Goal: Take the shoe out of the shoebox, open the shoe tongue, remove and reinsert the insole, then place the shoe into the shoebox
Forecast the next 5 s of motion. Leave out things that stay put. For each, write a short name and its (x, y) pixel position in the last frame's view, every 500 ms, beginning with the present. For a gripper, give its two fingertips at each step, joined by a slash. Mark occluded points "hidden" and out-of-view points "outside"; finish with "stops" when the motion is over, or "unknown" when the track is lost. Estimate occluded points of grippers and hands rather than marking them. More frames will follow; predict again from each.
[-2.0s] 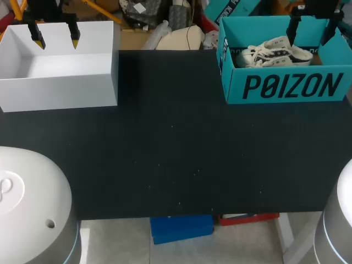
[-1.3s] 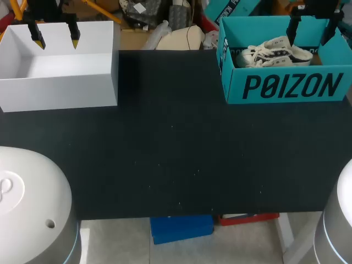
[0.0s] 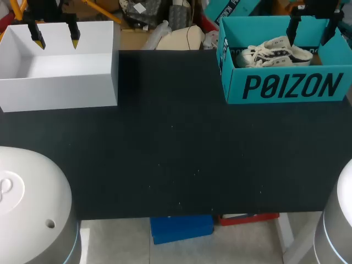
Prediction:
robot's right gripper: (292, 45)/(320, 45) (292, 45)/(320, 45) (288, 40)/(315, 38) (289, 41)/(310, 29) (292, 44)/(301, 24) (300, 43)/(299, 28) (292, 52)/(292, 43) (288, 64)/(287, 56) (281, 72)/(280, 66) (279, 77)/(278, 71) (278, 73)/(278, 73)

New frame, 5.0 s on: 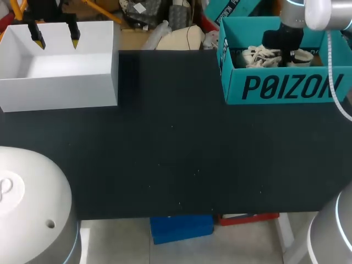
black and white canvas shoe: (277, 67) (287, 59) (289, 36) (261, 29) (212, 55) (187, 91) (175, 121) (175, 136) (176, 142) stops
robot's right gripper: (278, 73)/(278, 73) (290, 52)/(290, 52) (297, 25)/(297, 25) (266, 17)/(266, 17) (213, 48)/(213, 47) (186, 82)/(186, 82) (177, 113)/(177, 113) (178, 127)/(178, 127) (182, 136)/(182, 131) (180, 116)/(178, 95) (197, 110)/(193, 87)

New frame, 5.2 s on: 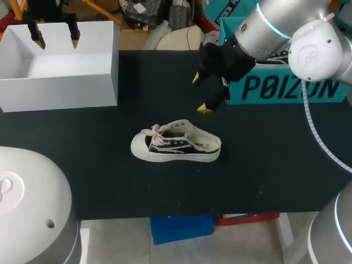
robot's right gripper: (199, 111)/(195, 87) (200, 112)/(196, 88) (200, 111)/(196, 88) (200, 112)/(196, 88) (200, 111)/(196, 88) (202, 131)/(201, 107) (204, 146)/(205, 123) (206, 152)/(207, 130) (205, 157)/(206, 135) (203, 160)/(205, 139) (203, 161)/(205, 142)

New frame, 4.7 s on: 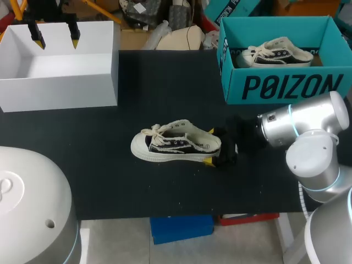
robot's left gripper: (45, 47)/(73, 47) (45, 47)/(73, 47) (50, 40)/(80, 41) (90, 58)/(120, 58) (89, 60)/(119, 60) (118, 77)/(150, 75) (139, 105)/(169, 111) (156, 122)/(184, 131) (158, 127)/(183, 138) (159, 129)/(183, 140) (159, 132)/(184, 143)

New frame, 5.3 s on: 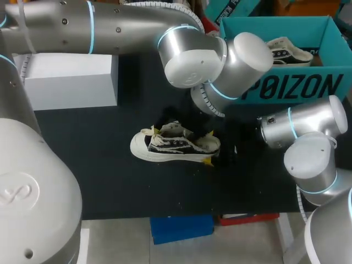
robot's left gripper: (156, 132)/(180, 144) (167, 135)/(175, 139) (174, 135)/(175, 135) (175, 126)/(177, 127) (157, 121)/(158, 122) (139, 120)/(142, 121) (119, 118)/(142, 124) (107, 118)/(134, 126) (112, 111)/(139, 120) (125, 95)/(150, 109) (147, 103)/(163, 118)

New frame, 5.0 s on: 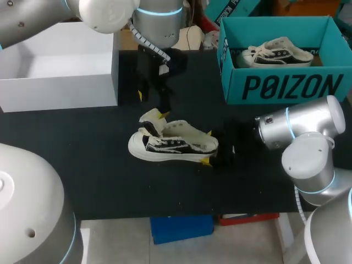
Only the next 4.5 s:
robot's left gripper: (147, 103)/(163, 118) (157, 106)/(158, 109) (167, 103)/(167, 103) (171, 106)/(171, 106) (171, 108)/(171, 108) (178, 120)/(178, 120) (180, 130)/(180, 130) (181, 130)/(181, 130) (182, 134)/(182, 134) (180, 146)/(180, 146)

